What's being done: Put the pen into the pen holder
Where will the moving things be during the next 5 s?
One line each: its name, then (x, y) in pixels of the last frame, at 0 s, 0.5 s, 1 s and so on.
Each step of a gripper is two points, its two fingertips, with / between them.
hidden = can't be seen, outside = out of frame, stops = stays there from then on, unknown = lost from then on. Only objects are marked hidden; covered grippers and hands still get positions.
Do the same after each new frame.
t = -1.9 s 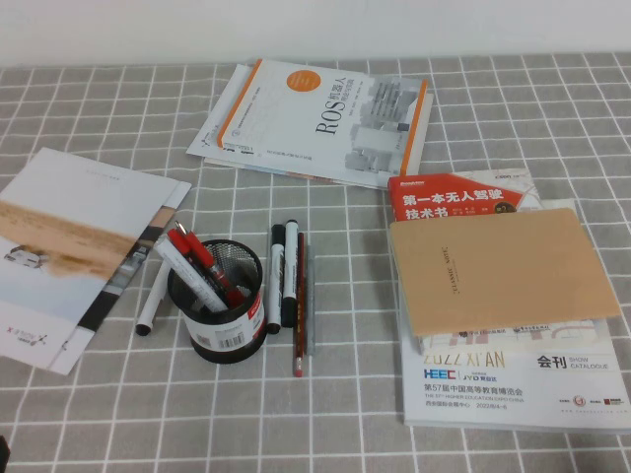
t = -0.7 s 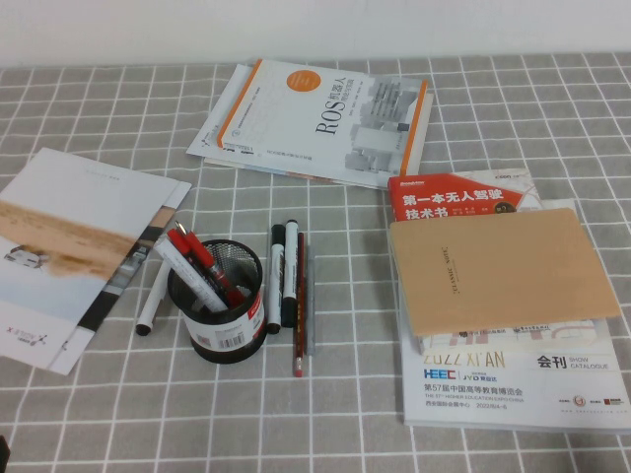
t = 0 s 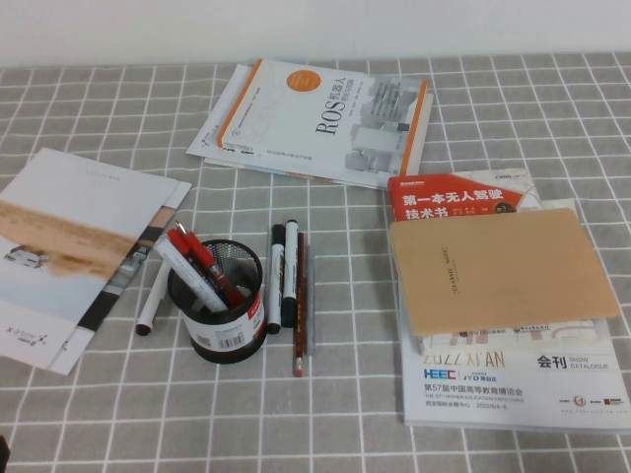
robot's right gripper: outside outside outside (526, 218)/(526, 218) (379, 231)/(379, 231) (338, 251)/(338, 251) (320, 272)/(321, 272) (308, 294)/(326, 287) (305, 298)/(321, 292) (301, 289)/(318, 285) (291, 189)/(307, 186)

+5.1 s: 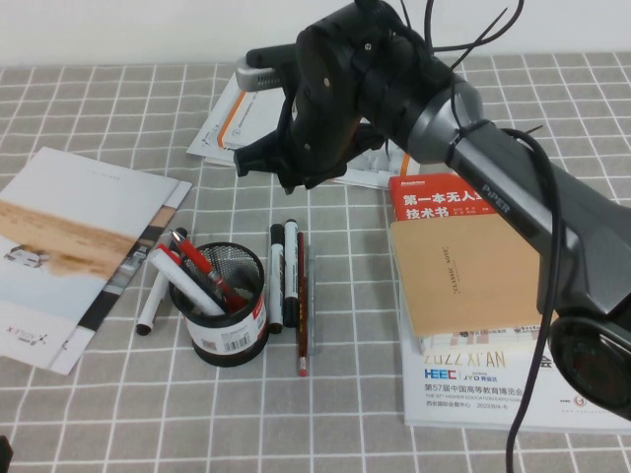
grey translucent pen: (311, 301) (311, 301) (311, 301) (311, 301) (311, 301) (312, 301) (319, 300) (316, 283) (277, 206) (230, 142) (169, 145)
robot's right gripper: (290, 185)/(303, 182) (300, 185)/(301, 185) (307, 184)/(307, 184) (308, 233)/(326, 232) (302, 252)/(323, 250) (307, 253)/(328, 250) (302, 258)/(322, 255) (313, 252)/(320, 251) (335, 130)/(343, 129) (197, 46)/(207, 45) (183, 79)/(192, 75)

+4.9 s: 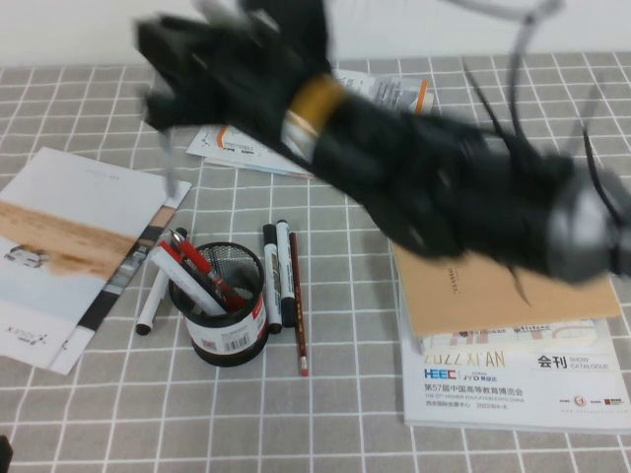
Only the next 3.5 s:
grey translucent pen: (165, 133) (185, 193) (206, 254) (210, 266) stops
robot's right gripper: (142, 30)/(152, 28) (201, 156)/(208, 150) (191, 178)/(203, 167) (233, 161)/(240, 156) (425, 272)/(425, 272) (622, 296)/(622, 296) outside outside

